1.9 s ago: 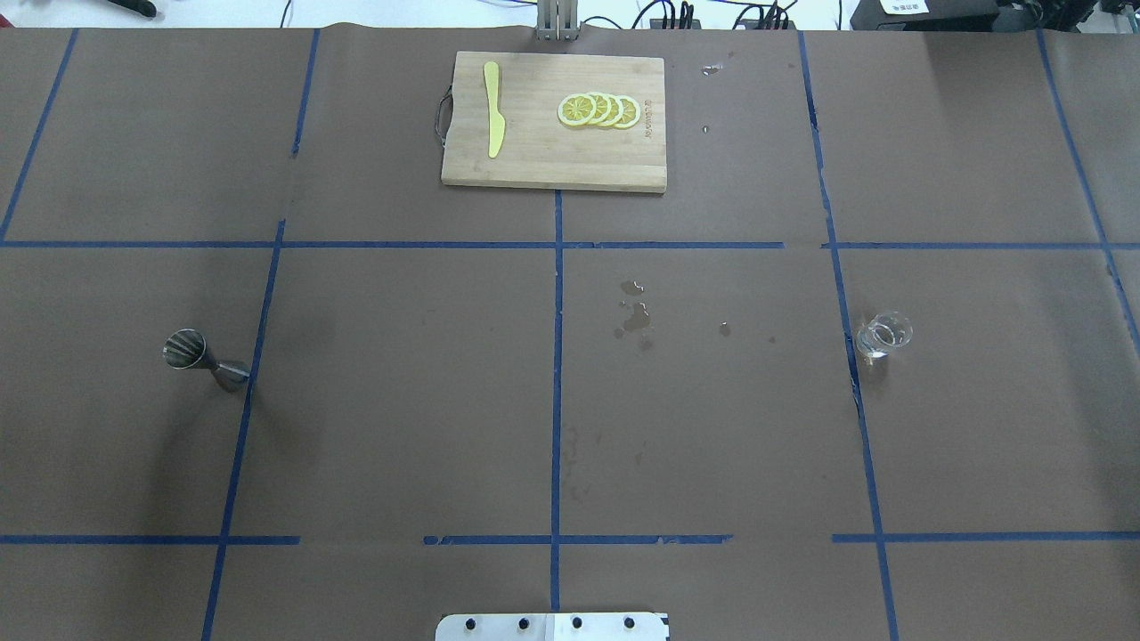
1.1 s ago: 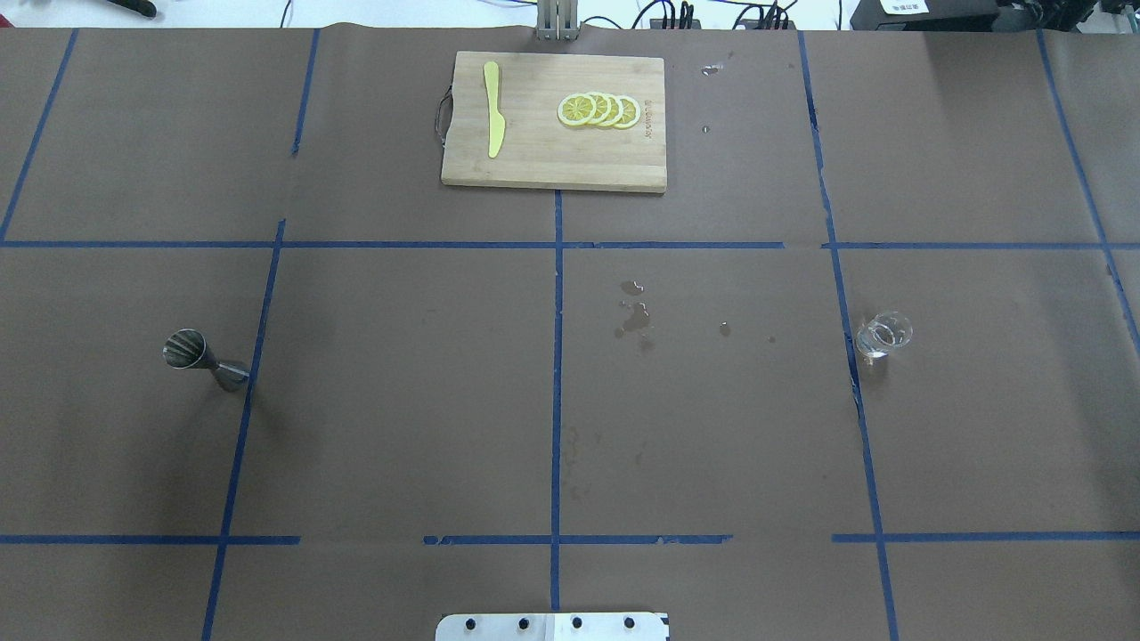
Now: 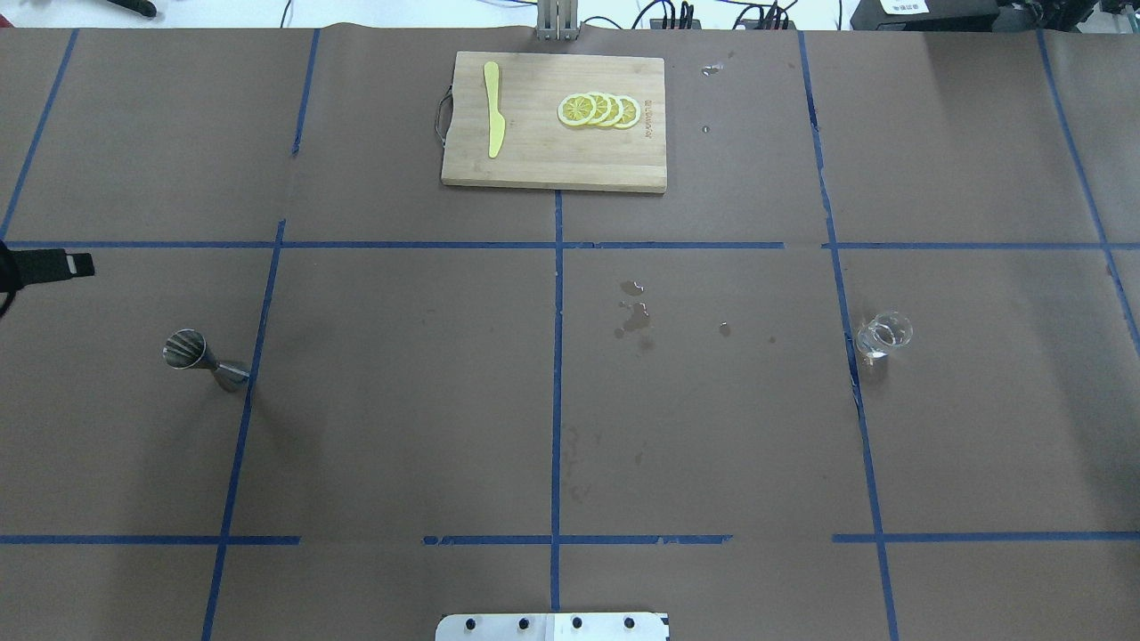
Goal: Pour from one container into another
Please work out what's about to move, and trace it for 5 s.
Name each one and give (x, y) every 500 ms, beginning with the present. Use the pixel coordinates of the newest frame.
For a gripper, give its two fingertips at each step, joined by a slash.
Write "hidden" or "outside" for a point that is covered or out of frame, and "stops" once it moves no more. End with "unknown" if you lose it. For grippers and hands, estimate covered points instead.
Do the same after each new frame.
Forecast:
steel double-cone jigger: (207, 361) (207, 361) (207, 361) (207, 361) (207, 361) (207, 361) (207, 361) (205, 361) (204, 361) (211, 351) (224, 334)
robot's left gripper: (16, 272)/(87, 264) (123, 351)/(197, 343) (150, 400)/(227, 393) (159, 398)/(233, 390) (163, 379)/(231, 372) (172, 369)/(237, 362) (181, 362)/(233, 357) (187, 355)/(223, 352) (192, 356)/(228, 352) (210, 348)/(226, 346) (230, 328)/(247, 326)
robot's right gripper: outside outside outside (1077, 290)/outside (1040, 324)/(1124, 340) (1006, 347)/(1092, 362) (1005, 353)/(1091, 368) (1004, 356)/(1090, 371) (1005, 357)/(1092, 372) (1008, 358)/(1094, 373) (994, 361)/(1082, 372)

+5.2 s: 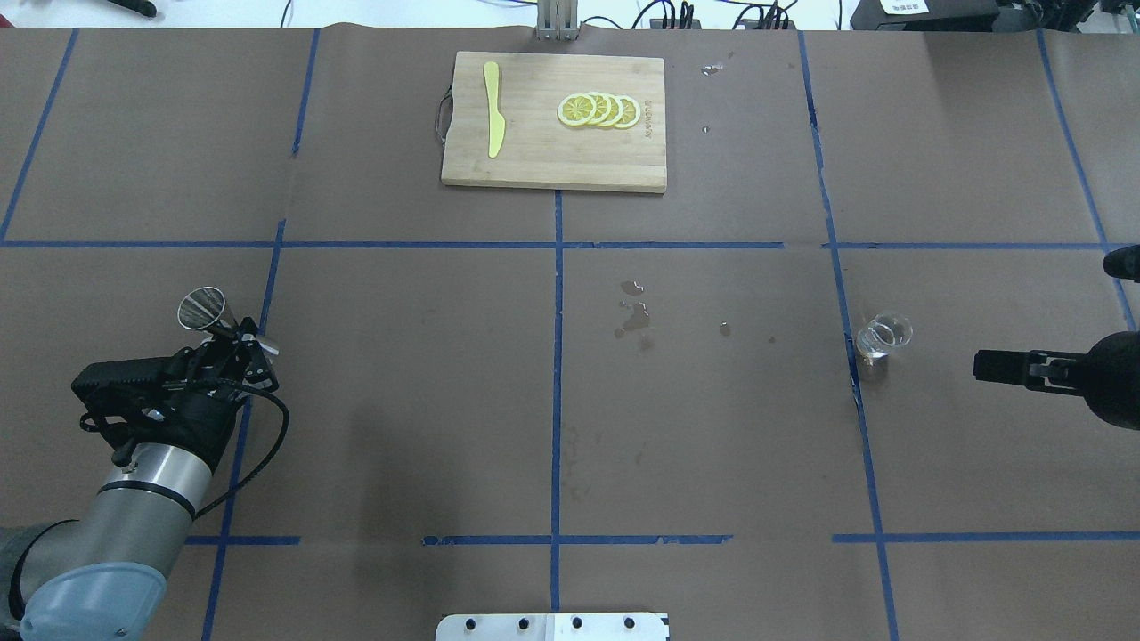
steel double-cone jigger: (228, 328) (243, 326) (246, 330) stops
robot's left gripper: (235, 322)/(252, 321) (252, 318)/(269, 318) (255, 321)/(271, 321) (255, 323)/(272, 323) stops
robot's right gripper: (976, 364)/(1065, 374) (920, 357)/(1000, 361) (898, 355)/(972, 353) (884, 367)/(954, 357) (868, 372)/(936, 359) (848, 353)/(915, 340) (859, 326)/(926, 317) (849, 323)/(915, 312) (847, 325)/(912, 314) (842, 329)/(906, 318) (840, 336)/(904, 324)

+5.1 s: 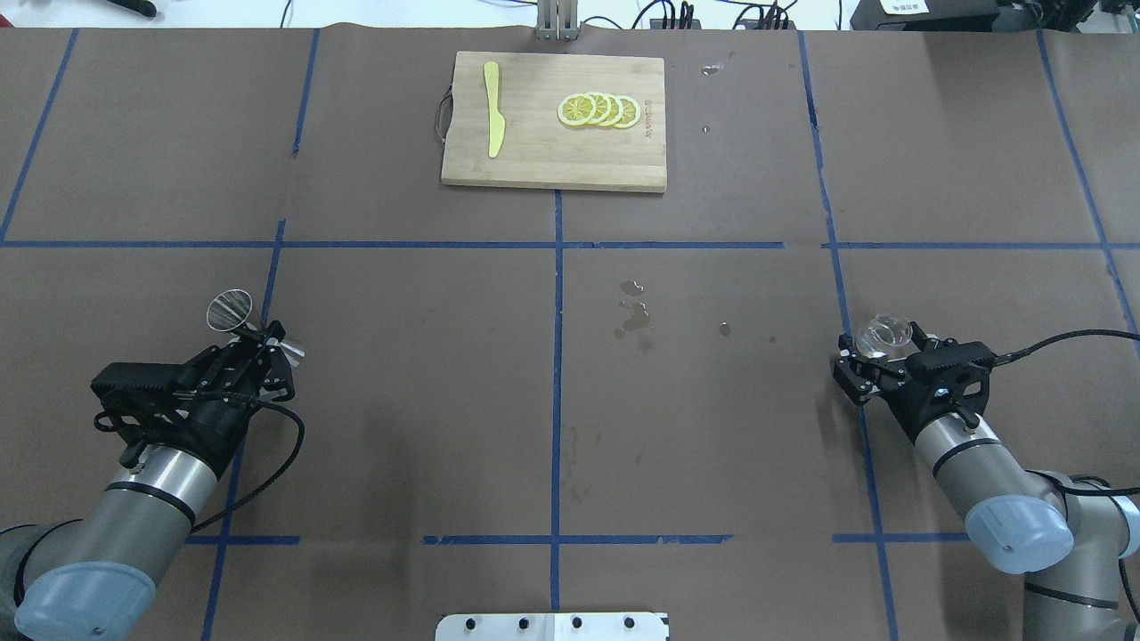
steel double-cone jigger: (255, 331) (255, 331) (255, 331) (258, 331) (279, 331) (369, 335) (459, 345) (520, 334) (548, 301) (572, 284) (588, 280)
small clear glass cup: (883, 337) (883, 337) (883, 337) (877, 334) (865, 317) (842, 294) (812, 284) (776, 275) (743, 281) (713, 285) (680, 277)
robot's left gripper: (264, 324)/(280, 324) (264, 324)/(280, 324) (264, 324)/(280, 324) (267, 323)/(283, 323) (286, 323)/(302, 323) (403, 324)/(420, 328) (491, 338)/(506, 346) (529, 334)/(543, 344) (550, 293)/(562, 304) (576, 277)/(588, 288) (592, 274)/(603, 284)
robot's right gripper: (841, 335)/(904, 324) (844, 333)/(897, 323) (846, 333)/(896, 324) (847, 330)/(880, 323) (833, 310)/(866, 303) (818, 290)/(853, 275) (792, 295)/(826, 276) (737, 282)/(772, 259) (721, 289)/(756, 265) (680, 302)/(715, 276) (647, 299)/(681, 271)

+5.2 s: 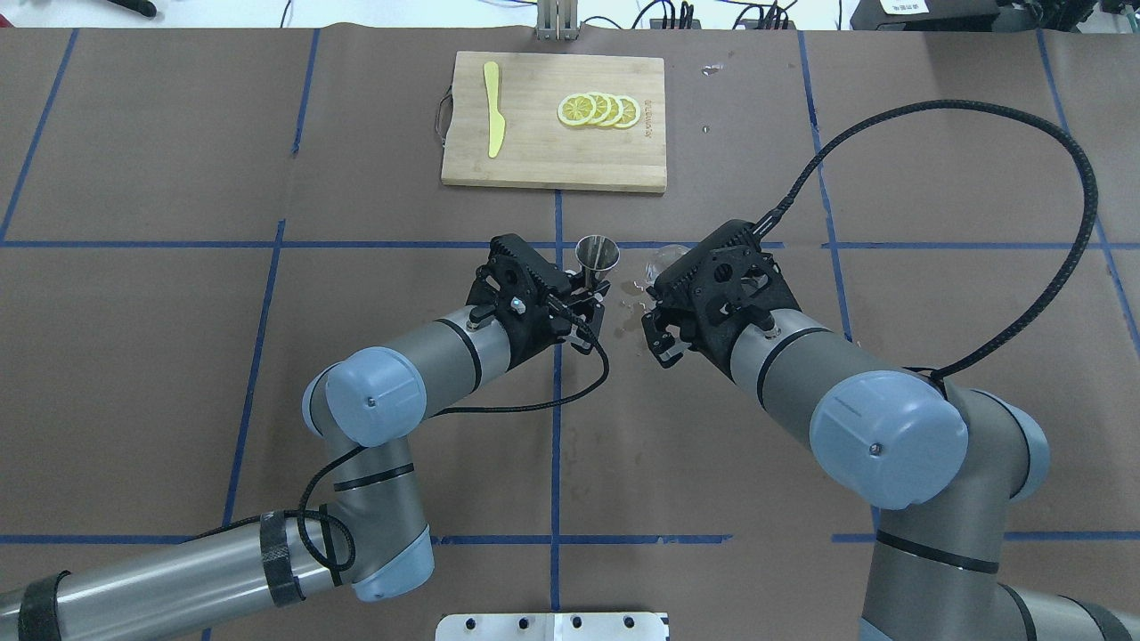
small clear glass cup: (666, 274) (678, 240) (670, 238) (656, 239) (654, 234) (654, 231) (654, 229) (653, 228) (650, 227) (656, 227) (690, 229)
robot's left gripper: (597, 276)/(609, 286) (606, 283)/(618, 294) (615, 288)/(627, 299) stops
robot's right gripper: (651, 289)/(686, 261) (662, 250)/(698, 224) (654, 249)/(689, 223) (641, 246)/(674, 218) (646, 243)/(677, 211) (647, 240)/(674, 206) (647, 241)/(672, 205) (655, 230)/(675, 192) (653, 226)/(671, 186) (648, 233)/(669, 194) (648, 241)/(675, 206)

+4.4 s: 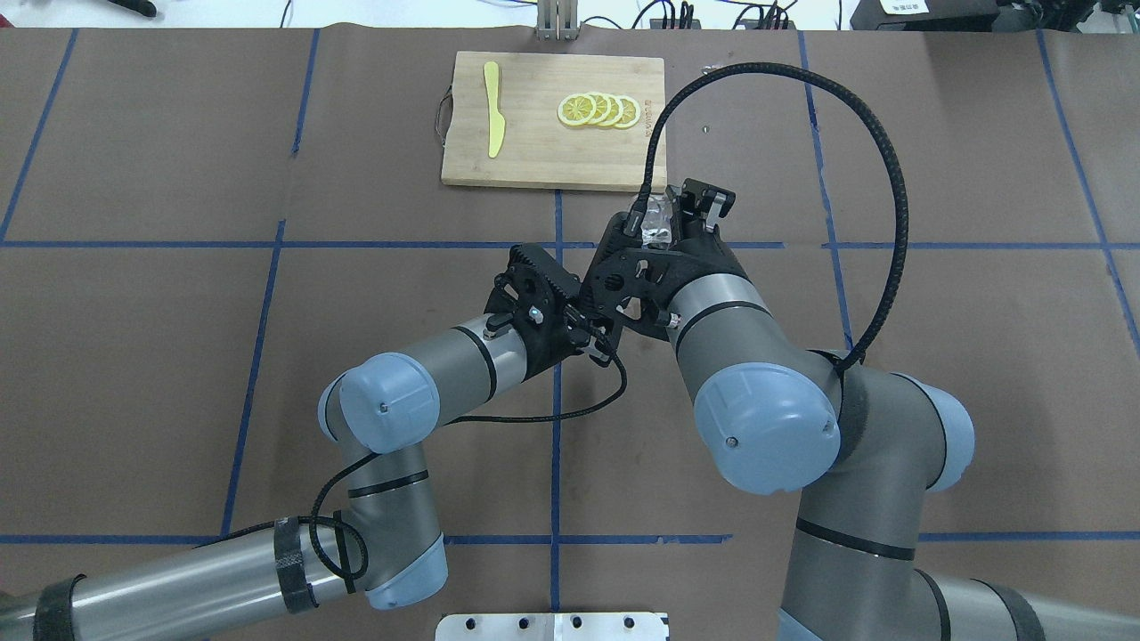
steel double-cone jigger: hidden hidden hidden (574, 267) (477, 240) (379, 213) (296, 203) (254, 245) (213, 288) (191, 310) (190, 314)
small clear glass cup: (648, 226) (682, 229) (716, 231) (750, 233) (832, 255) (916, 277) (978, 294) stops
robot's left gripper: (618, 287)/(629, 298) (618, 283)/(630, 294) (613, 280)/(624, 290) (583, 267)/(595, 277) (496, 226)/(509, 234) (385, 187)/(401, 192) (293, 192)/(309, 193) (240, 242)/(256, 241) (202, 287)/(218, 285) (190, 299)/(206, 297) (188, 301)/(204, 300)
robot's right gripper: (650, 230)/(669, 191) (646, 241)/(672, 205) (665, 235)/(698, 200) (724, 239)/(765, 213) (824, 256)/(867, 243) (908, 280)/(951, 277) (943, 290)/(985, 291) stops

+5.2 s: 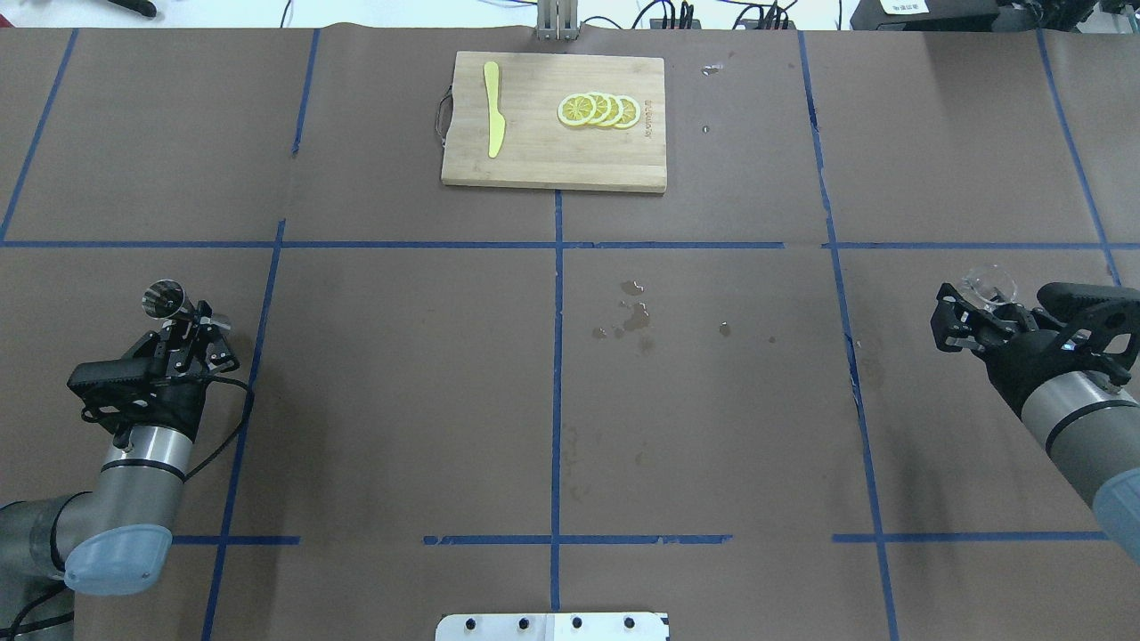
steel double-cone jigger: (189, 315) (194, 322) (200, 326) (206, 328) stops
small clear glass cup: (983, 294) (983, 294) (983, 294) (985, 296) (982, 307) (974, 321) (969, 332) (966, 340) (960, 353) (931, 368) (911, 377)
robot's left gripper: (190, 305)/(206, 303) (196, 311)/(212, 309) (201, 314)/(217, 313) (201, 316)/(222, 315) (196, 317)/(227, 315) (179, 327)/(244, 323) (193, 351)/(260, 347) (173, 369)/(242, 368) (166, 400)/(237, 404) (135, 414)/(208, 422) (136, 414)/(210, 424)
robot's right gripper: (943, 288)/(984, 291) (943, 287)/(984, 291) (944, 287)/(985, 290) (945, 288)/(987, 291) (943, 295)/(983, 299) (934, 307)/(973, 311) (930, 320)/(969, 324) (926, 326)/(965, 330) (923, 337)/(961, 341) (899, 351)/(935, 355) (871, 363)/(907, 366)

